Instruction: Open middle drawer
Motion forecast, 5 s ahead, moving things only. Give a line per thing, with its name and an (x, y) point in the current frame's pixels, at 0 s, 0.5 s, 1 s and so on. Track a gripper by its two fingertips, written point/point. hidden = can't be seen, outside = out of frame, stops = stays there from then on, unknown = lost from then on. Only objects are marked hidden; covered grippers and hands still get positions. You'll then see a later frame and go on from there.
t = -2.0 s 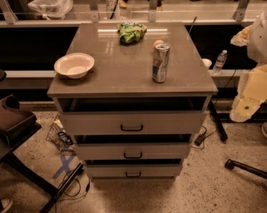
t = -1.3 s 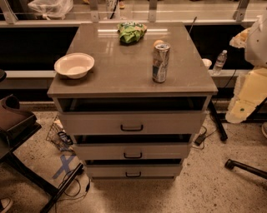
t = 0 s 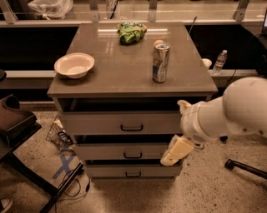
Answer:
robot gripper: (179, 102)/(164, 163) (179, 97)/(162, 158) (175, 107)/(156, 164) (171, 126)/(153, 179) (168, 136)/(151, 187) (165, 143)/(149, 191) (163, 144)/(147, 191) (159, 143)/(147, 187) (159, 138)/(150, 180) (158, 135)/(152, 175) (159, 137)/(153, 173)

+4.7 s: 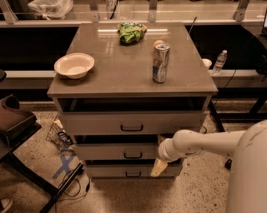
gray drawer with black handle: (132, 147) (132, 147) (132, 147) (132, 151) (132, 152) (132, 155) stops
robot gripper: (159, 136)/(153, 175) (159, 138)/(153, 173) (160, 140)/(154, 166) (159, 147)/(157, 161) (159, 150)/(158, 161) (160, 155)/(158, 165) (160, 156)/(159, 167) stops

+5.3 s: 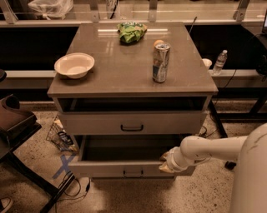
gray drawer with black handle: (132, 157) (132, 158) (132, 157) (132, 157) (132, 158) (132, 159) (132, 163) (132, 167) stops
robot gripper: (161, 158)/(160, 168) (162, 157)/(160, 175) (166, 151)/(161, 185) (167, 149)/(162, 186) (165, 155)/(162, 179) (164, 162)/(162, 176) (164, 171)/(164, 181) (165, 179)/(165, 189) (165, 182)/(165, 192) (165, 181)/(165, 194) (165, 180)/(165, 198)

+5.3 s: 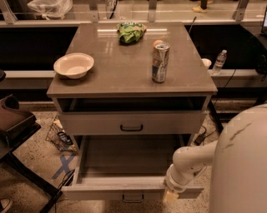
robot gripper: (165, 180)/(165, 201) (167, 165)/(168, 211) (168, 162)/(167, 211) (168, 159)/(168, 192) (168, 156)/(168, 173) (169, 154)/(169, 161) (165, 157)/(165, 163) (161, 163)/(161, 169) (162, 171)/(161, 178) (164, 178)/(164, 185) (165, 183)/(165, 189)

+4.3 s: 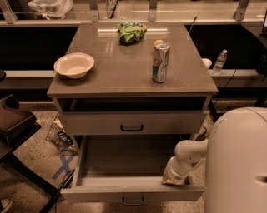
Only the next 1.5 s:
gray drawer with black handle: (132, 170) (132, 173) (132, 176) (132, 178)
robot gripper: (164, 177)/(163, 183) (165, 181)/(165, 188) (166, 186)/(166, 193) (167, 188)/(167, 196)

